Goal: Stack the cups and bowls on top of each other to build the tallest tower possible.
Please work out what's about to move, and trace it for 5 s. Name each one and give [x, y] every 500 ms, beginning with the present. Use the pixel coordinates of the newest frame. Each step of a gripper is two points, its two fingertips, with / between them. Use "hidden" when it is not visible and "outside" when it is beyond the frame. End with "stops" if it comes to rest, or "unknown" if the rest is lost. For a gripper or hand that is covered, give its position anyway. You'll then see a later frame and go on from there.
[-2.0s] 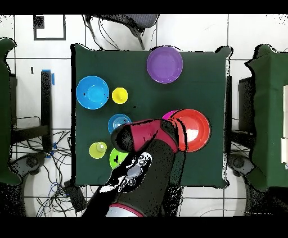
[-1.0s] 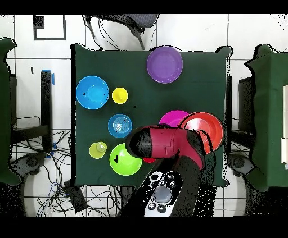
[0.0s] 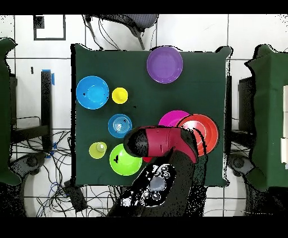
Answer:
red bowl: [197, 135] [197, 134] [196, 134] [194, 130] [192, 128] [191, 128] [189, 130] [187, 131] [186, 131] [185, 129] [186, 128]
gripper: [178, 133]/[178, 133] [177, 132]/[177, 132] [178, 130]/[178, 130] [175, 127]/[175, 127] [174, 124]/[174, 124] [174, 123]/[174, 123] [172, 126]/[172, 126] [170, 128]/[170, 128] [170, 129]/[170, 129] [168, 127]/[168, 127] [169, 126]/[169, 126]

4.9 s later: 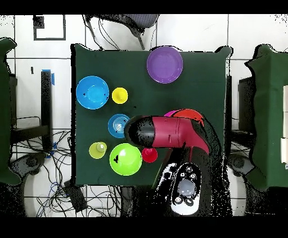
red bowl: [185, 128] [190, 128] [191, 127] [189, 129] [186, 131] [185, 130] [184, 130] [183, 131] [182, 131] [183, 130] [184, 129]

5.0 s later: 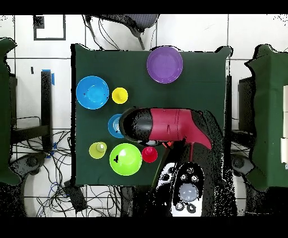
red bowl: [184, 129] [185, 129] [182, 129] [166, 126] [156, 128] [162, 128] [164, 127] [166, 128] [168, 130] [172, 131] [173, 134]
gripper: [167, 129]/[167, 129] [170, 131]/[170, 131] [164, 129]/[164, 129] [148, 128]/[148, 128] [139, 129]/[139, 129] [146, 128]/[146, 128] [148, 126]/[148, 126] [147, 125]/[147, 125] [150, 125]/[150, 125] [154, 126]/[154, 126] [155, 130]/[155, 130]

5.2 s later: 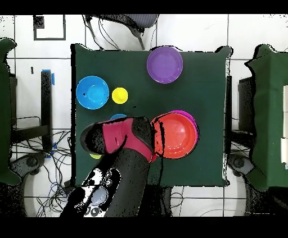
red bowl: [174, 136] [177, 136] [177, 137] [179, 137] [182, 137] [184, 136] [188, 136] [188, 136] [186, 135] [184, 134] [184, 134]
gripper: [156, 131]/[156, 131] [158, 131]/[158, 131] [159, 132]/[159, 132] [161, 132]/[161, 132] [164, 132]/[164, 132] [166, 130]/[166, 130] [169, 129]/[169, 129] [170, 130]/[170, 130] [168, 129]/[168, 129] stops

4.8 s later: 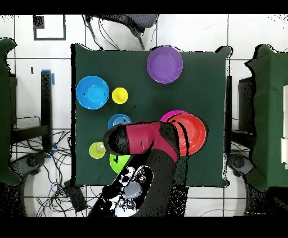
red bowl: [184, 134] [183, 135] [182, 134] [182, 134] [180, 135] [179, 136] [180, 136] [182, 139] [183, 140] stops
gripper: [166, 129]/[166, 129] [165, 129]/[165, 129] [164, 129]/[164, 129] [164, 129]/[164, 129] [162, 130]/[162, 130] [162, 131]/[162, 131] [162, 131]/[162, 131] [164, 135]/[164, 135] [165, 136]/[165, 136] stops

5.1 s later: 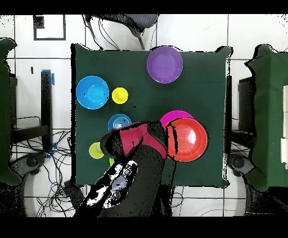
red bowl: [185, 139] [185, 137] [185, 134] [185, 134] [186, 134] [185, 133] [184, 136] [185, 141] stops
gripper: [167, 136]/[167, 136] [167, 134]/[167, 134] [167, 131]/[167, 131] [167, 130]/[167, 130] [168, 130]/[168, 130] [167, 130]/[167, 130] [166, 132]/[166, 132] [167, 137]/[167, 137] stops

